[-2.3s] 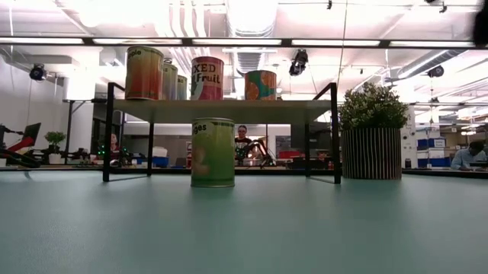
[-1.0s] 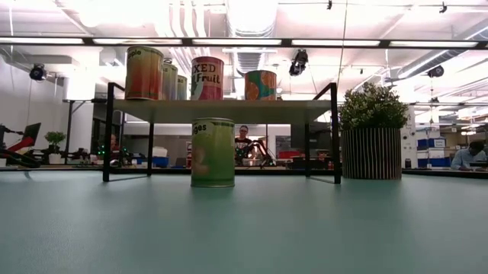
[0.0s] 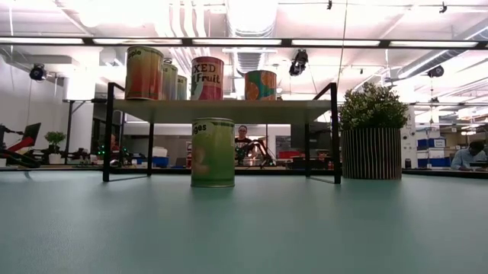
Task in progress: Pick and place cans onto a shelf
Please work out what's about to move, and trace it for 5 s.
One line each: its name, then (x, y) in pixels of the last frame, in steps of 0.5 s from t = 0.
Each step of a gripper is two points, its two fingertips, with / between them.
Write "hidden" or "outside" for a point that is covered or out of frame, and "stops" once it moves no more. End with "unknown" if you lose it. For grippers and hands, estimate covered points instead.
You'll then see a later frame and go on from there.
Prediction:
blue tomatoes can: hidden (485, 72) (394, 40) (323, 37) (308, 66) (304, 77) (303, 80) (300, 81) (295, 82) (291, 83) (291, 83)
robot's right gripper: outside outside outside (308, 14)/(317, 24) (310, 55)/(318, 61) (306, 71)/(314, 74) (306, 72)/(313, 75) (302, 72)/(311, 75) (302, 53)/(308, 58) (288, 61)/(289, 62) (267, 51)/(267, 51)

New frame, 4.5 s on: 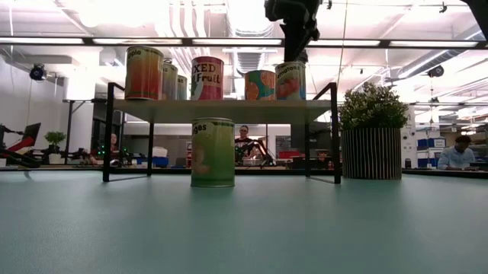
robot's left gripper: outside outside outside outside outside (250, 12)/(250, 12) (254, 66)/(254, 66) (259, 82)/(259, 82) (259, 87)/(259, 87) (257, 91)/(257, 91) (254, 93)/(254, 93)
robot's right gripper: (288, 61)/(289, 62) (267, 51)/(267, 51) (244, 75)/(244, 75) (245, 26)/(245, 26) outside outside outside outside stops

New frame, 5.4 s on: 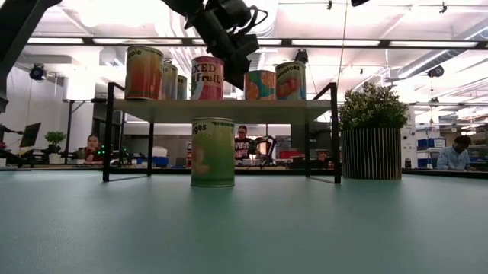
robot's left gripper: (252, 93)/(252, 93) (258, 94)/(258, 94) (253, 96)/(253, 96) (251, 94)/(251, 94) (251, 94)/(251, 94) (252, 91)/(252, 91) (252, 83)/(252, 83) (266, 66)/(266, 66) (262, 75)/(262, 75) (256, 78)/(256, 78) (253, 78)/(253, 78)

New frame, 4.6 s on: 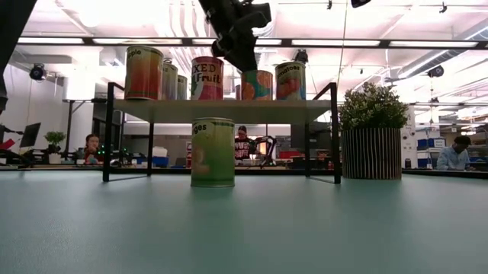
green oranges can: (213, 152) (213, 152) (213, 152) (213, 152) (213, 152) (213, 152) (213, 152) (213, 152) (220, 152) (233, 151) (246, 149)
robot's left gripper: (255, 79)/(255, 79) (253, 78)/(253, 78) (251, 70)/(251, 70) (255, 4)/(255, 4) (183, 38)/(183, 38) (164, 108)/(163, 108) (169, 134)/(168, 130) (187, 144)/(203, 146) (202, 153)/(221, 154) (207, 151)/(222, 152) (227, 148)/(234, 151)
robot's right gripper: outside outside outside outside outside outside outside outside outside (346, 9)/(346, 9) (346, 12)/(345, 12)

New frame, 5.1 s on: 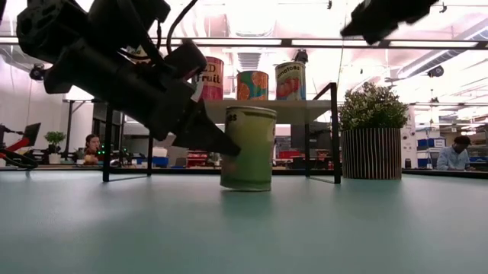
green oranges can: (249, 148) (258, 149) (266, 149) (267, 149) (268, 148) (284, 92) (304, 32) (302, 48) (298, 63) (295, 72) (296, 72)
robot's left gripper: (229, 145)/(236, 149) (235, 144)/(241, 148) (245, 148)/(252, 151) (245, 147)/(252, 151) (246, 146)/(252, 148) (242, 115)/(247, 114) (227, 5)/outside outside outside stops
robot's right gripper: (346, 24)/(346, 25) (311, 68)/(305, 75) (292, 79)/(289, 93) (273, 115)/(275, 120) (268, 117)/(270, 119) (289, 63)/(285, 77) outside/(311, 15) (305, 15)/(306, 27) (297, 37)/(303, 49) (290, 54)/(300, 63) (289, 49)/(301, 59)

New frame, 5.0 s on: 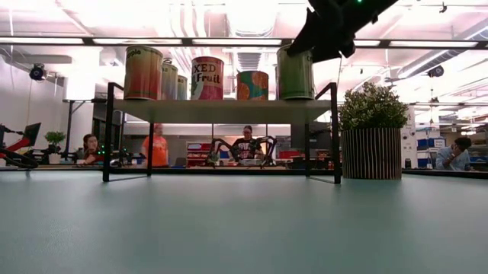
robot's right gripper: (289, 49)/(301, 59) (293, 29)/(304, 41) (299, 12)/(302, 19) (288, 46)/(288, 46) (288, 54)/(288, 54) (286, 51)/(286, 51) (301, 36)/(301, 36) (291, 58)/(291, 58) (290, 69)/(290, 69) (287, 63)/(287, 63) (293, 40)/(293, 40)

